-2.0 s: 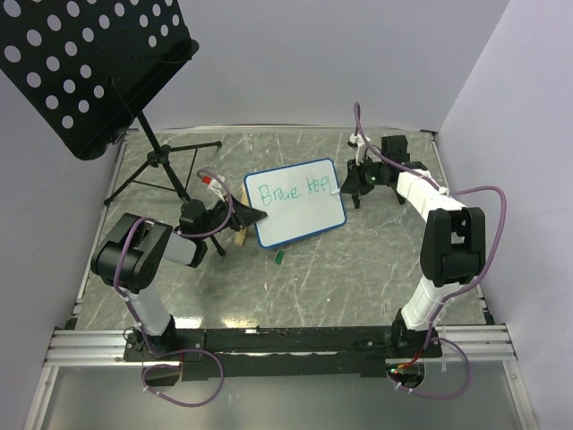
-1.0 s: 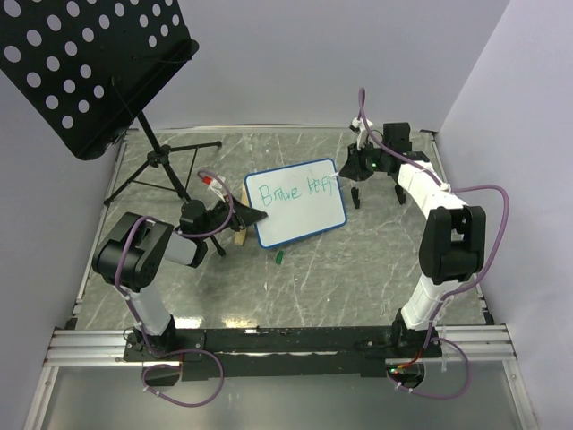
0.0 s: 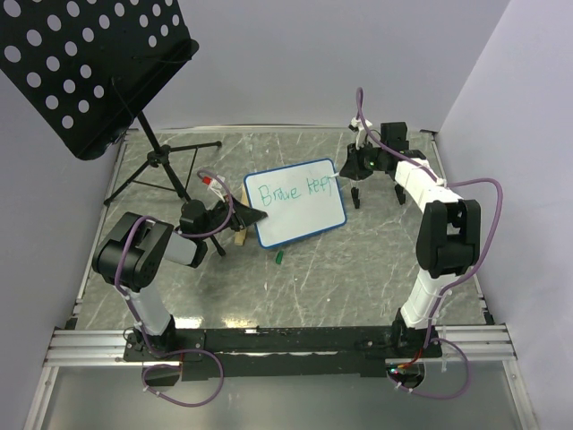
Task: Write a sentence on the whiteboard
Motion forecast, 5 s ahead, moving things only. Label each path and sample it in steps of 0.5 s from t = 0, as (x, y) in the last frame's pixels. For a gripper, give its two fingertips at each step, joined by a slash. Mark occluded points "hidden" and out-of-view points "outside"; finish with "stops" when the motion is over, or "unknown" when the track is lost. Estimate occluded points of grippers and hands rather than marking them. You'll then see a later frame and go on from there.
white marker pen: (344, 172) (346, 171) (346, 174) (346, 179) (342, 180) (332, 187) (324, 207) (319, 208) (316, 207) (314, 208) (311, 204)
robot's right gripper: (341, 173)/(343, 172) (344, 172)/(346, 171) (344, 175)/(346, 174) (343, 181)/(344, 180) (338, 181)/(340, 180) (328, 188)/(329, 186) (321, 208)/(322, 207) (316, 208)/(318, 206) (313, 208)/(314, 206) (311, 209)/(313, 207) (308, 206)/(310, 204)

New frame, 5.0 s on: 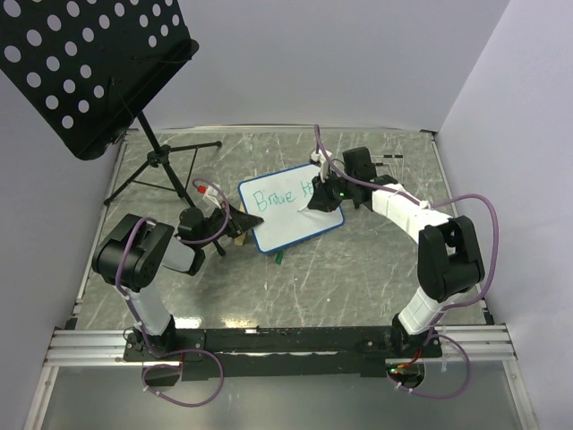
white marker pen: (312, 204) (310, 207) (312, 208) (313, 203) (313, 201) (315, 206) (312, 217) (318, 204) (318, 204) (317, 200) (319, 199)
robot's right gripper: (308, 206)/(310, 204) (306, 210)/(308, 209) (309, 210)/(310, 209) (311, 200)/(312, 199) (310, 201)/(312, 199) (312, 207)/(313, 205) (308, 220)/(309, 219) (314, 205)/(315, 204) (315, 205)/(317, 204) (314, 201)/(316, 199) (318, 199)/(320, 197)

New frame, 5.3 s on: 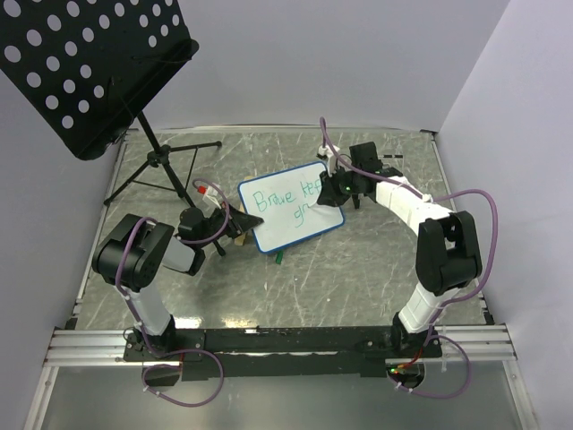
robot's right gripper: (318, 202)/(319, 201) (313, 205)/(314, 204) (321, 198)/(323, 197) (320, 197)/(322, 196) (321, 196)/(323, 195) (321, 201)/(323, 199) (320, 202)/(322, 201) (322, 201)/(324, 200) (323, 202)/(325, 201) (321, 210)/(322, 209) (330, 202)/(331, 201)

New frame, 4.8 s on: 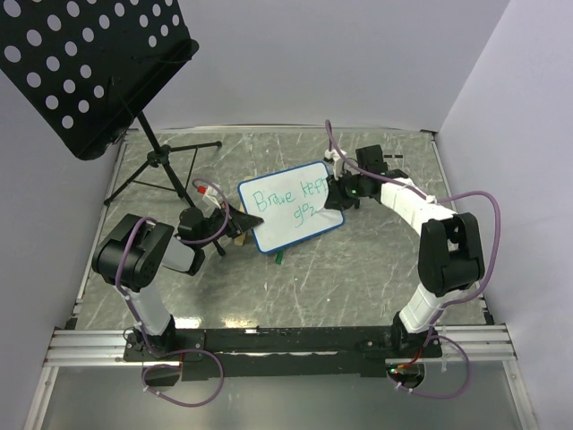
white marker pen: (328, 205) (330, 199) (329, 195) (330, 205) (329, 200) (329, 195) (332, 197) (335, 201) (339, 196) stops
robot's right gripper: (326, 206)/(327, 204) (328, 200)/(330, 199) (326, 197)/(327, 196) (327, 206)/(329, 205) (326, 201)/(328, 200) (326, 196)/(328, 195) (330, 196)/(331, 195) (333, 203)/(334, 202) (337, 198)/(338, 197) (338, 195)/(339, 194) (337, 193)/(339, 192)

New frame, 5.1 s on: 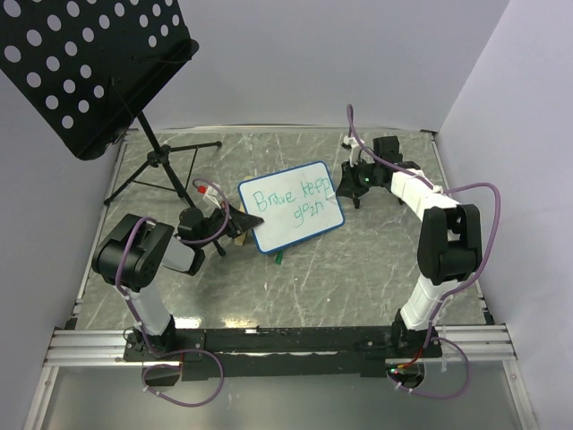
white marker pen: (339, 193) (338, 193) (338, 196) (338, 197) (339, 197) (341, 197) (341, 195) (341, 193) (342, 196) (339, 201) (329, 204)
robot's right gripper: (337, 193)/(339, 192) (335, 195)/(336, 194) (335, 197)/(336, 196) (335, 199)/(337, 198) (336, 199)/(338, 198) (338, 198)/(340, 197) (339, 195)/(340, 194) (338, 195)/(340, 194) (338, 196)/(340, 195) (340, 208)/(341, 207) (327, 204)/(328, 203)

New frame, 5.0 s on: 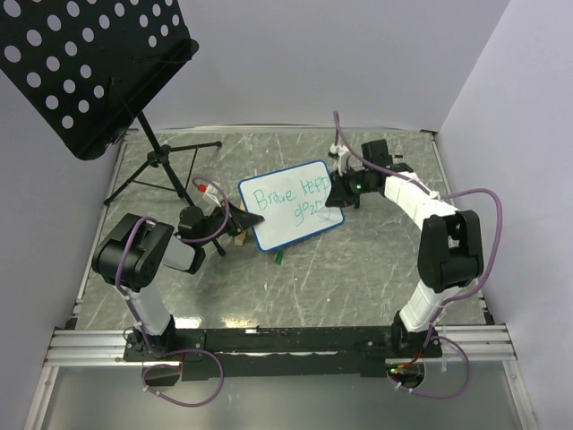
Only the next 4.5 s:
blue-framed whiteboard: (291, 206) (294, 196) (297, 182) (328, 169) (369, 157) (375, 160) (381, 164) (375, 165) stops
white marker pen: (329, 204) (350, 180) (369, 174) (399, 165) (420, 163) (419, 164) stops
robot's left gripper: (263, 218)/(263, 218) (264, 214)/(264, 214) (264, 200)/(264, 200) (293, 175)/(293, 175) (333, 165)/(334, 165) (350, 160)/(350, 160) (347, 171)/(347, 171) (342, 176)/(345, 178) (338, 175)/(346, 181) (315, 155)/(331, 162)
robot's right gripper: (327, 204)/(328, 203) (353, 176)/(354, 175) (364, 176)/(365, 174) (405, 164)/(407, 163) (417, 163)/(419, 162) (416, 164)/(418, 163) stops

